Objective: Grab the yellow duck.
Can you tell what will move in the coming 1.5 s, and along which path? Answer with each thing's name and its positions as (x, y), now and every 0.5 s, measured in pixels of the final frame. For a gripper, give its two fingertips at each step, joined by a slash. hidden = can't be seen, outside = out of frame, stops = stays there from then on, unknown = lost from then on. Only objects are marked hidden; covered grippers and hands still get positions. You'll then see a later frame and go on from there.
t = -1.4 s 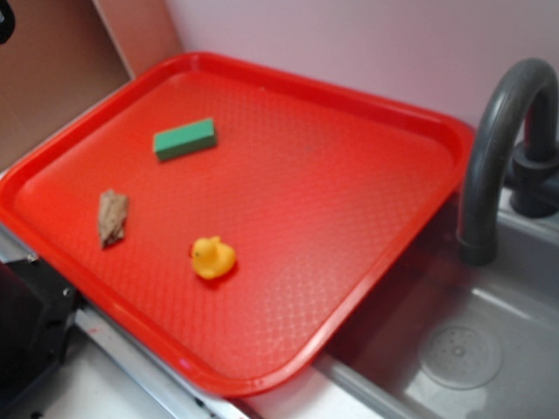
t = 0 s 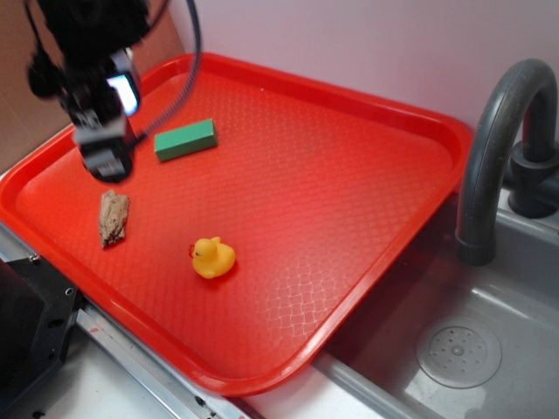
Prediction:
black robot gripper: (114, 173)/(130, 113) (161, 235)/(180, 170) (194, 279)/(213, 212) (206, 291)/(223, 229)

